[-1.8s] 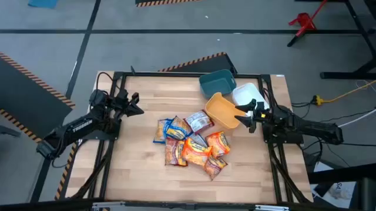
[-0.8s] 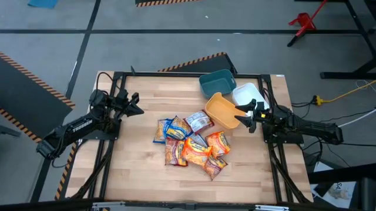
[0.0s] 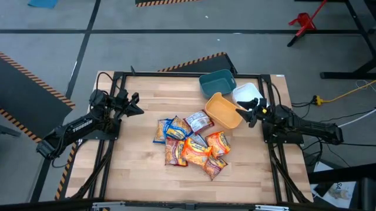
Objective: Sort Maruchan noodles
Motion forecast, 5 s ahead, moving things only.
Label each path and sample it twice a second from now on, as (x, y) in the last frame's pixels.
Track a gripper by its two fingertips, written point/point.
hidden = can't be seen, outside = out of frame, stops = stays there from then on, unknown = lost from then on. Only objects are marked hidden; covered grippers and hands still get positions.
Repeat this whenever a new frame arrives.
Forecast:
orange noodle packet: (196, 152) (196, 152) (196, 152) (196, 152) (196, 152) (196, 153) (198, 155) (201, 144) (216, 111) (233, 95) (229, 99)
robot's left gripper: (144, 113)/(144, 113) (146, 102)/(146, 102) (145, 90)/(145, 90) stops
robot's right gripper: (236, 109)/(237, 103) (248, 97)/(247, 91) (215, 117)/(215, 108) (206, 150)/(205, 140) (204, 156)/(203, 145) (205, 158)/(205, 148) (207, 154)/(207, 154) (210, 154)/(210, 154) (227, 110)/(227, 110) (248, 98)/(248, 98) (237, 103)/(237, 103)

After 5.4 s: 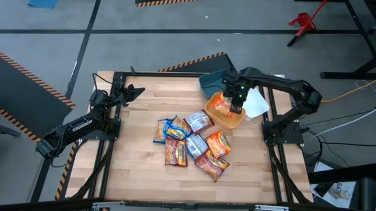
orange noodle packet: (218, 144) (218, 144) (218, 144) (218, 144) (218, 144) (218, 144) (219, 145) (215, 140) (211, 134) (220, 105) (222, 107)
robot's right gripper: (235, 108)/(235, 108) (234, 109)/(234, 109) (234, 110)/(236, 106) (227, 124)/(230, 120) (226, 152)/(231, 144) (221, 153)/(229, 146) (223, 152)/(227, 149) (224, 151)/(224, 151) (222, 137)/(222, 137) (234, 106)/(234, 106) (239, 111)/(239, 111)

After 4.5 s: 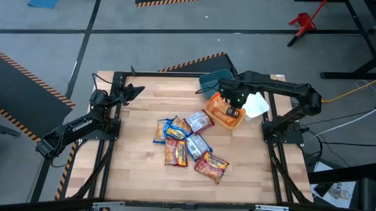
orange noodle packet: (220, 105) (222, 107) (224, 109) (226, 111) stops
maroon noodle packet with white label: (199, 122) (199, 122) (199, 122) (199, 122) (199, 122) (199, 122) (199, 122) (199, 121) (199, 123) (202, 97) (211, 79)
robot's right gripper: (234, 106)/(234, 106) (239, 111)/(239, 111) (235, 112)/(235, 112) (222, 107)/(224, 99) (206, 128)/(203, 115) (200, 134)/(195, 121) (198, 130)/(196, 117) (197, 124)/(197, 121) (190, 124)/(190, 124) (190, 100)/(190, 100) (206, 75)/(206, 75)

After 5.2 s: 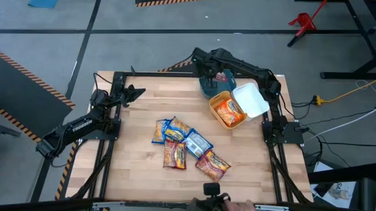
maroon noodle packet with white label: (216, 76) (219, 80) (219, 85) stops
robot's right gripper: (208, 75)/(208, 75) (212, 79)/(212, 79) (213, 84)/(213, 84) (213, 88)/(213, 82) (209, 117)/(210, 111) (217, 154)/(217, 146) (224, 170)/(226, 155) (224, 171)/(224, 156) (221, 171)/(221, 161) (222, 170)/(222, 170) (225, 168)/(225, 168)

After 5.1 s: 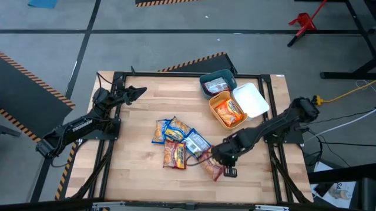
maroon noodle packet: (213, 164) (215, 134) (217, 104) (217, 86) stops
robot's right gripper: (224, 165)/(224, 165) (222, 138)/(222, 138) (219, 102)/(219, 102) (223, 84)/(223, 84) (216, 87)/(216, 87) (211, 90)/(212, 90) (206, 91)/(211, 89) (208, 88)/(213, 84) (209, 92)/(213, 89) (203, 89)/(207, 86) (205, 133)/(205, 127)

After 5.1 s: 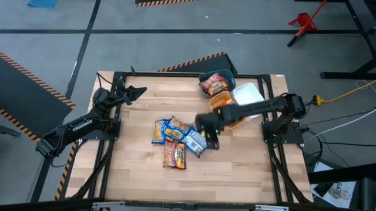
blue noodle packet with white label: (196, 142) (196, 142) (195, 141) (194, 141) (201, 139) (213, 122) (230, 104) (245, 97) (249, 100) (248, 101) (249, 103)
robot's right gripper: (207, 140)/(207, 132) (208, 150)/(210, 137) (207, 147)/(208, 139) (207, 145)/(207, 145) (212, 140)/(212, 140) (219, 125)/(219, 125) (239, 102)/(239, 102) (253, 98)/(253, 98) (252, 97)/(252, 97) (255, 98)/(256, 97) (246, 94)/(251, 91)

